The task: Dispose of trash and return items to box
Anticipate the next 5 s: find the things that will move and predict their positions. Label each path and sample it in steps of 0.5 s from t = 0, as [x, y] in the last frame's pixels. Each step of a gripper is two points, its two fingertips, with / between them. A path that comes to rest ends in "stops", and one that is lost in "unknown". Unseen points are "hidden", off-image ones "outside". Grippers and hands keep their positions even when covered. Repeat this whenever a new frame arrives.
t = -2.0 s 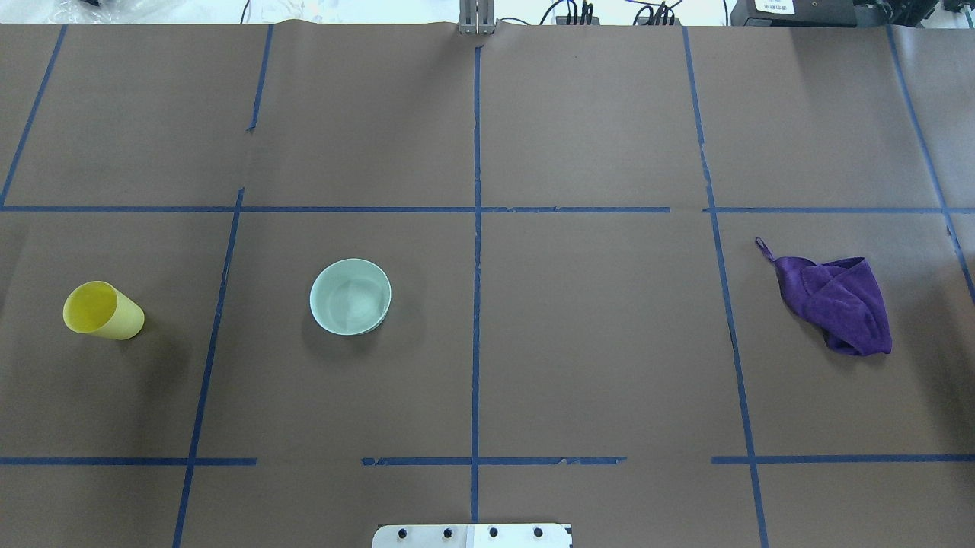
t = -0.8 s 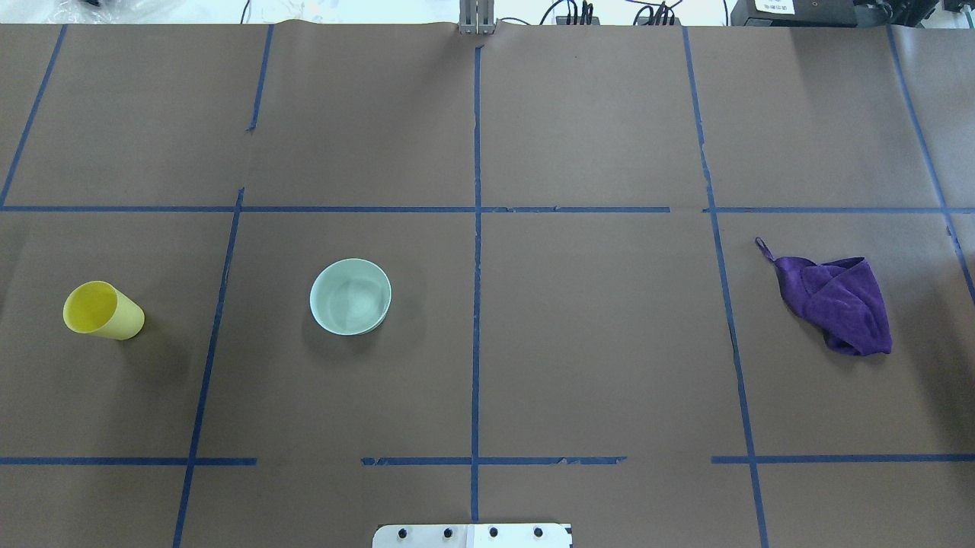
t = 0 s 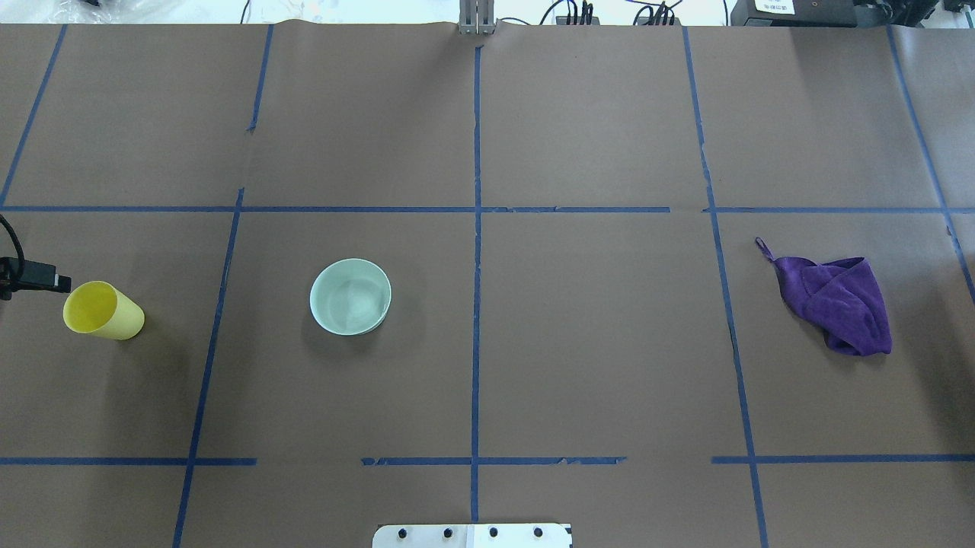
yellow cup: [104, 311] [104, 311] [104, 310] [107, 309] [109, 308] [75, 284] hidden hidden hidden hidden hidden
robot's left gripper: [14, 291]/[68, 285] [33, 306]/[88, 303] [46, 314]/[94, 312] [80, 307]/[85, 307] [89, 307]/[91, 307] [59, 289]/[61, 289] [3, 239]/[4, 240] outside outside outside outside
robot's right gripper: outside outside outside outside outside outside [909, 243]/[963, 250] [854, 285]/[905, 290] [833, 310]/[883, 312] [836, 316]/[858, 317] [845, 308]/[850, 308]

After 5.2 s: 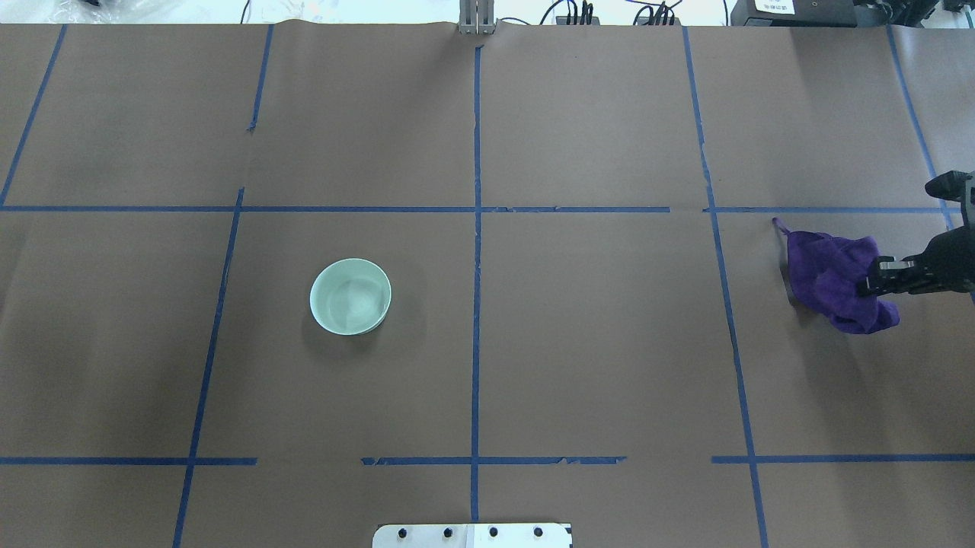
purple cloth: [836, 280] [892, 242] [959, 196] [969, 148] hidden hidden hidden hidden hidden hidden hidden
robot's left gripper: outside outside outside outside outside outside outside outside outside [56, 209]/[118, 199] [191, 248]/[251, 233]
robot's right gripper: [854, 293]/[860, 293] [920, 254]/[926, 255] outside outside outside outside outside outside outside outside outside

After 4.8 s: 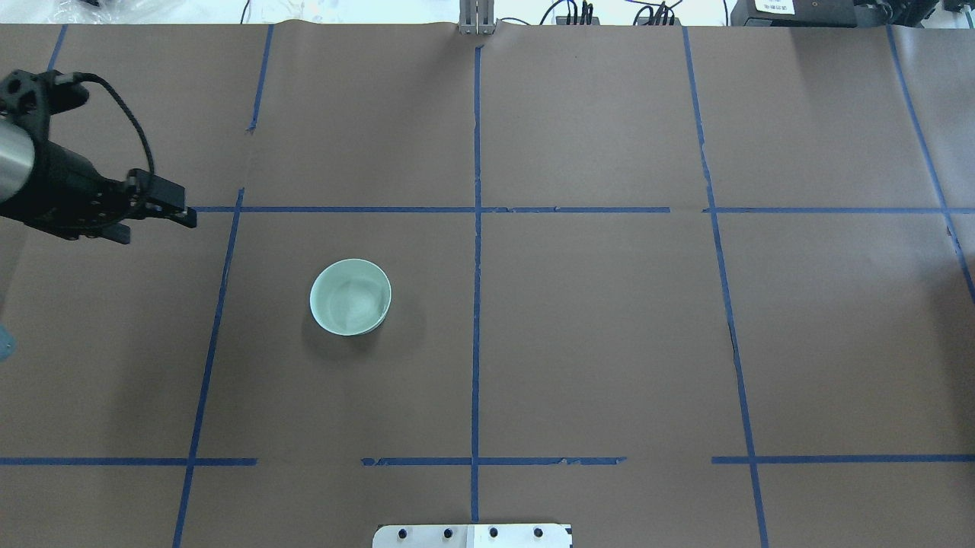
pale green bowl: [350, 297] [350, 297] [350, 297] [351, 297] [333, 281] [291, 244] [250, 208] [142, 177] [12, 157] hidden hidden
robot's left gripper: [134, 235]/[196, 221] [239, 271]/[297, 255] [280, 312]/[334, 296] [295, 318]/[342, 304] [323, 311]/[328, 309] [292, 278]/[294, 277] [232, 230]/[233, 229] [102, 186]/[104, 185] outside outside outside

